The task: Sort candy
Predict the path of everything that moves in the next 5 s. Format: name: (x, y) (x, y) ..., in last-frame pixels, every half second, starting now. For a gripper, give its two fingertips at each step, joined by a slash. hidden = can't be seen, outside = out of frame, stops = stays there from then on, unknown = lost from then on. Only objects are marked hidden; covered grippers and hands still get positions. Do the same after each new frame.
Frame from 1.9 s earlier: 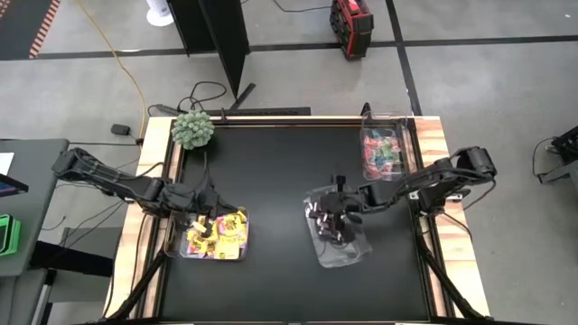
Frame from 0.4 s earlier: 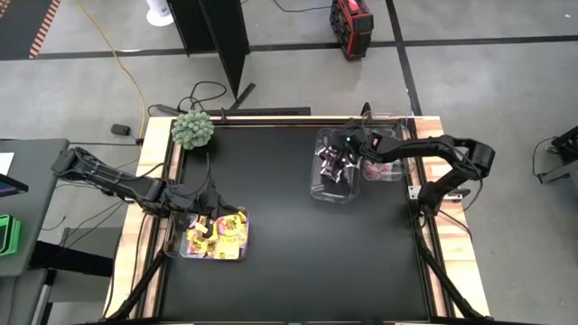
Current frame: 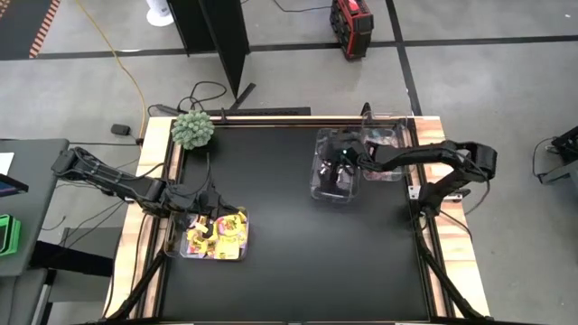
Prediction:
clear bin of dark chocolates: (336, 165) (336, 163) (337, 160) (339, 152) (340, 146) stops
clear bin of yellow candy: (209, 234) (209, 234) (209, 234) (209, 234) (209, 234) (209, 234) (209, 234) (209, 234) (223, 229) (241, 222) (259, 215)
robot's left gripper: (239, 213)/(239, 213) (239, 212)/(239, 212) (240, 212)/(240, 212) (240, 212)/(240, 212) (240, 212)/(240, 212) (239, 211)/(239, 211) (220, 220)/(220, 220) (234, 229)/(234, 229) (253, 232)/(253, 232) (281, 214)/(281, 214) (301, 201)/(301, 201)
robot's right gripper: (321, 151)/(321, 150) (314, 195)/(314, 195) (325, 200)/(325, 199) (331, 182)/(331, 182) (337, 174)/(337, 173) (323, 185)/(323, 184) (311, 203)/(311, 203) stops

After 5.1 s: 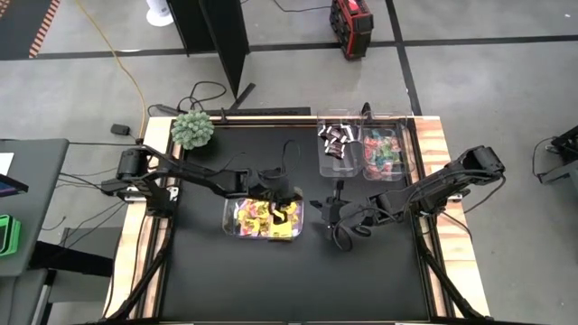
clear bin of yellow candy: (263, 214) (264, 213) (264, 213) (270, 203) (278, 192) (288, 183) (291, 181) (288, 169) (290, 163) (295, 160) (301, 158)
robot's left gripper: (302, 200)/(302, 201) (274, 218)/(273, 223) (228, 261)/(228, 261) (233, 238)/(233, 238) (250, 199)/(250, 199) (263, 176)/(263, 176) (268, 167)/(268, 167) (254, 181)/(254, 181) (254, 168)/(254, 168) (266, 159)/(266, 159) (281, 153)/(281, 153)
robot's right gripper: (311, 203)/(311, 203) (310, 203)/(310, 202) (304, 204)/(304, 203) (302, 201)/(302, 200) (301, 199)/(301, 199) (302, 209)/(302, 209) (301, 228)/(300, 228) (284, 213)/(284, 213) (279, 204)/(279, 204) (282, 210)/(282, 210) (311, 215)/(311, 214)

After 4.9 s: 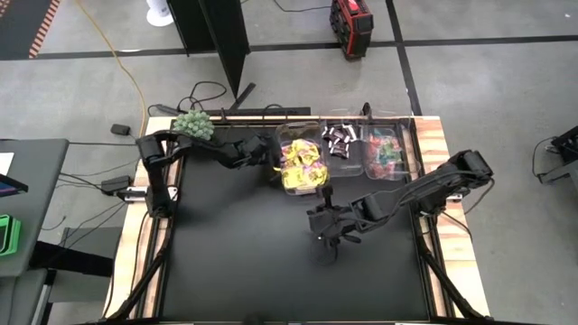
clear bin of yellow candy: (302, 158) (299, 158) (297, 156) (296, 152) (295, 144) stops
robot's left gripper: (280, 155)/(280, 155) (272, 156)/(272, 156) (268, 151)/(268, 151) (264, 158)/(264, 158) (261, 165)/(261, 165) (260, 172)/(260, 172) (251, 178)/(251, 178) (236, 188)/(236, 188) (234, 189)/(234, 189) (228, 190)/(228, 190) (229, 193)/(229, 194)
robot's right gripper: (306, 213)/(306, 213) (314, 217)/(314, 217) (300, 212)/(300, 211) (291, 190)/(291, 189) (293, 175)/(293, 175) (294, 184)/(294, 183) (285, 220)/(285, 219) (326, 204)/(326, 204) (342, 200)/(342, 200) (355, 196)/(355, 196) (362, 195)/(362, 195)

